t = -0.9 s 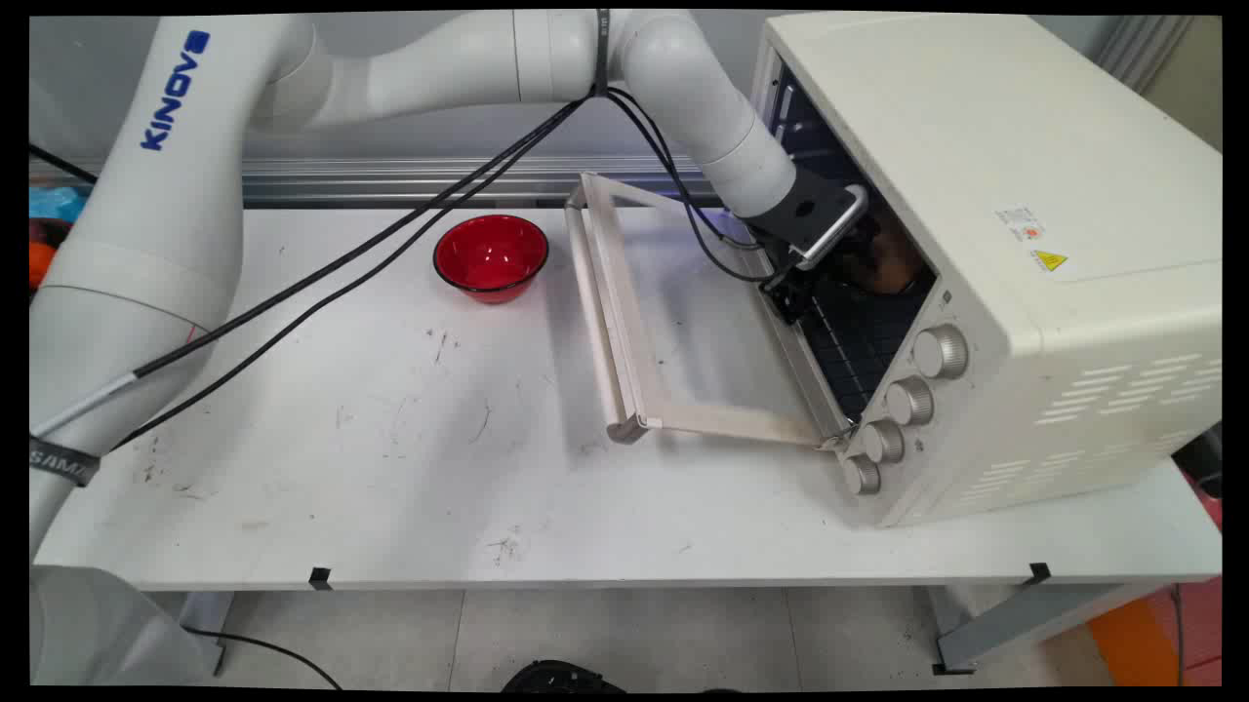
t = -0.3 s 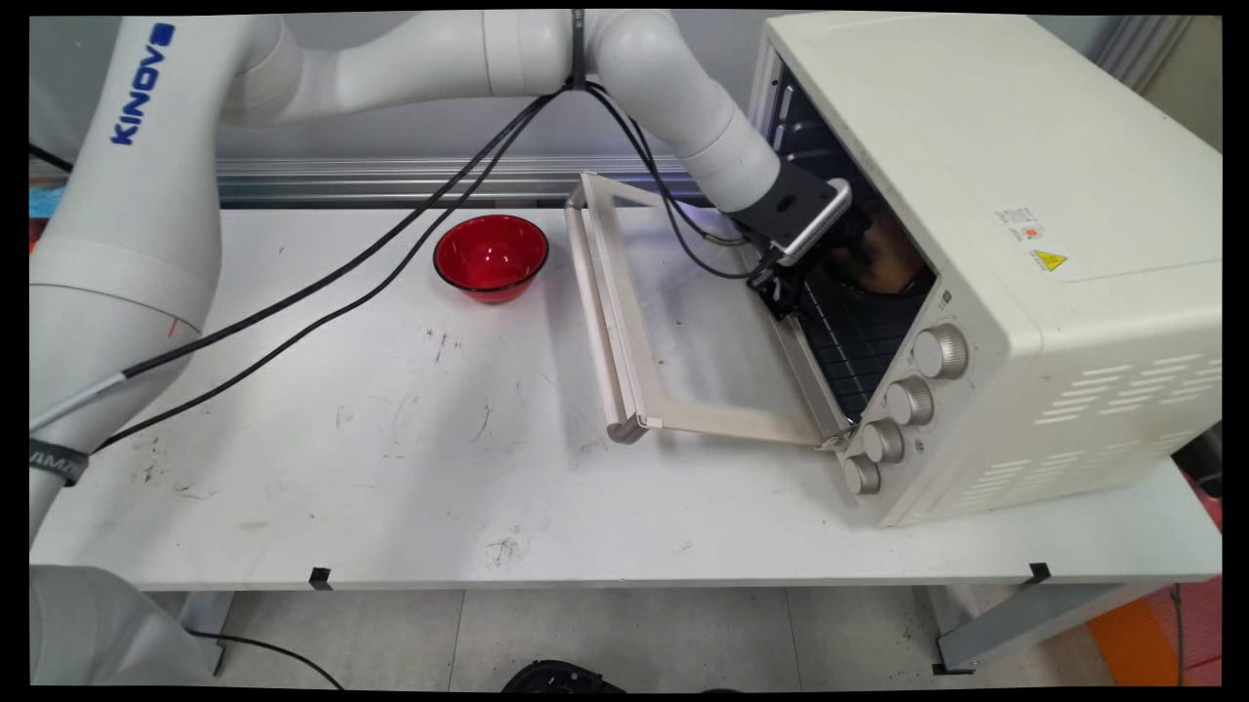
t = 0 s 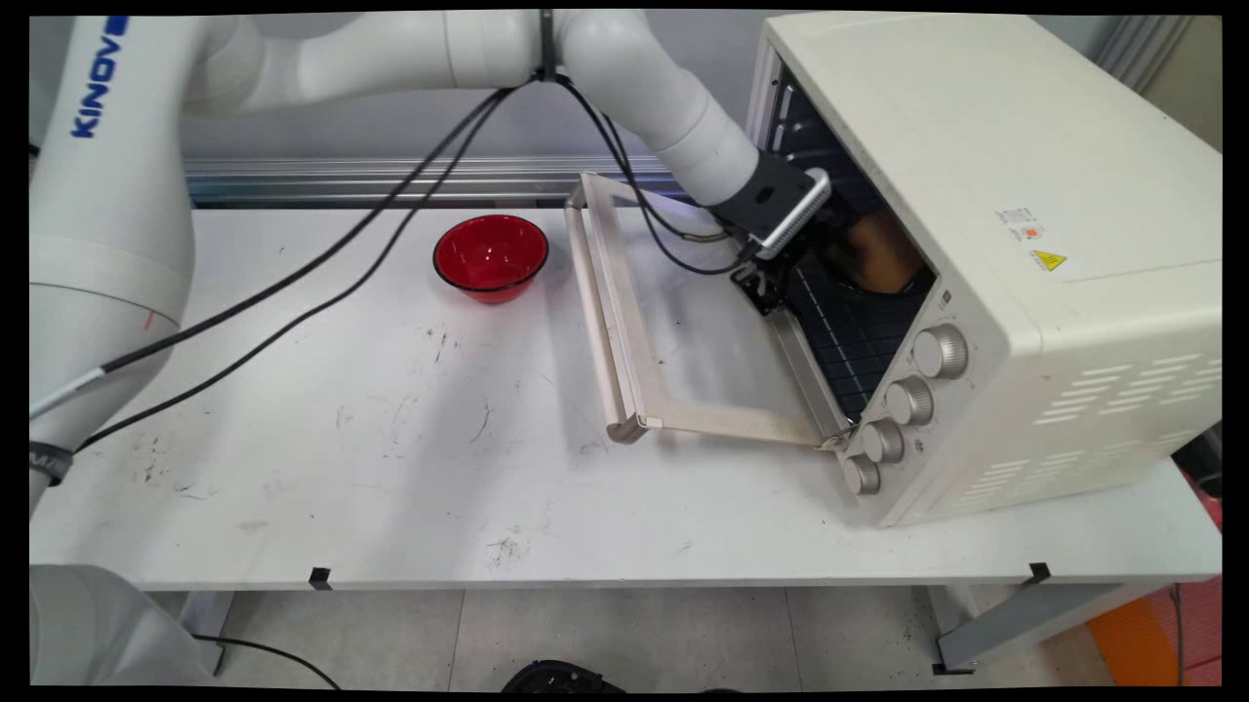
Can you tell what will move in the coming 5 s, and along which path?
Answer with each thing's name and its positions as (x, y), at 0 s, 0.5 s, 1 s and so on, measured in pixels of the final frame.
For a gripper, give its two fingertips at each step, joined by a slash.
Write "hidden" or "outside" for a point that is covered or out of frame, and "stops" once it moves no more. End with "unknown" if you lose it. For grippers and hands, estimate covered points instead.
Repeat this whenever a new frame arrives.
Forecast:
black two-finger gripper: (857, 257)/(802, 324) (821, 234)/(770, 309) (786, 205)/(751, 289) (734, 179)/(717, 257) (682, 154)/(682, 225) (610, 161)/(612, 226) (530, 189)/(529, 250) (503, 210)/(502, 270) (494, 227)/(495, 287) (488, 246)/(491, 304) (514, 274)/(520, 331)

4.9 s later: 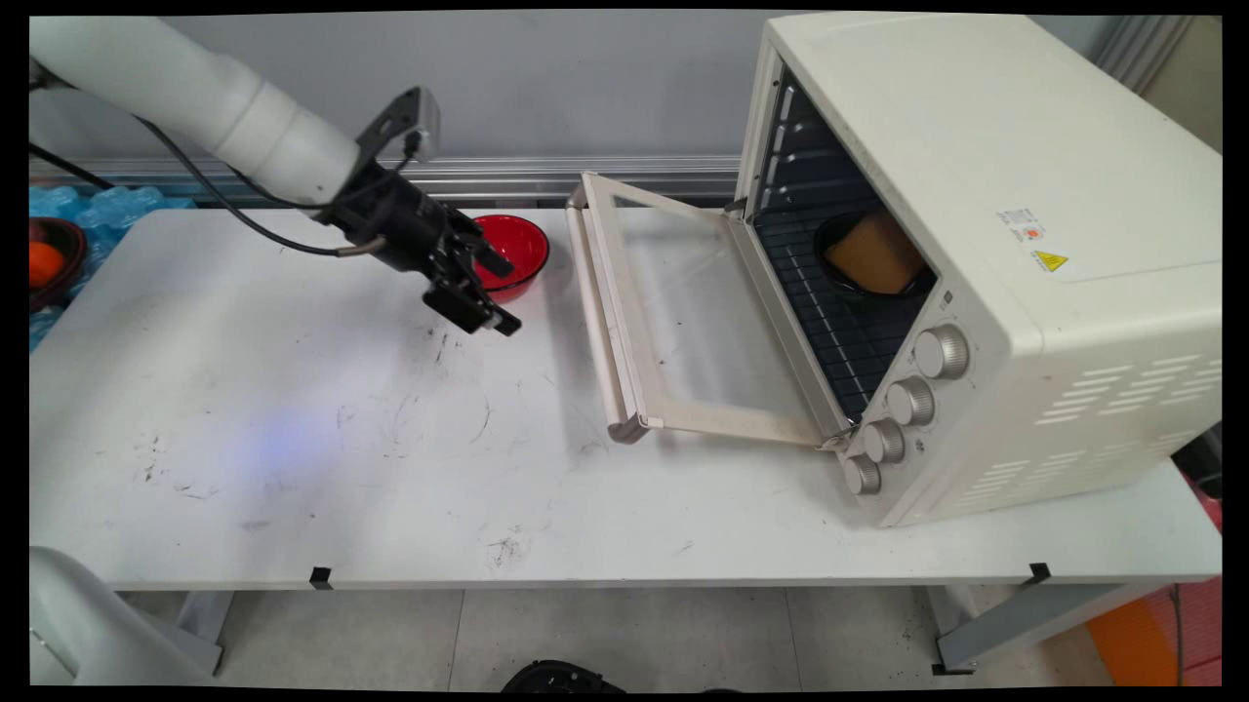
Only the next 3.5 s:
toaster oven glass door: (681, 314) (681, 314) (681, 314) (681, 314) (681, 314) (683, 312) (695, 299) (708, 285)
black two-finger gripper: (509, 271)/(515, 328) (546, 296)/(553, 351) (574, 315)/(582, 364) (593, 322)/(600, 358) (611, 322)/(619, 347) (613, 320)/(621, 345) (628, 293)/(637, 316) (644, 263)/(654, 284)

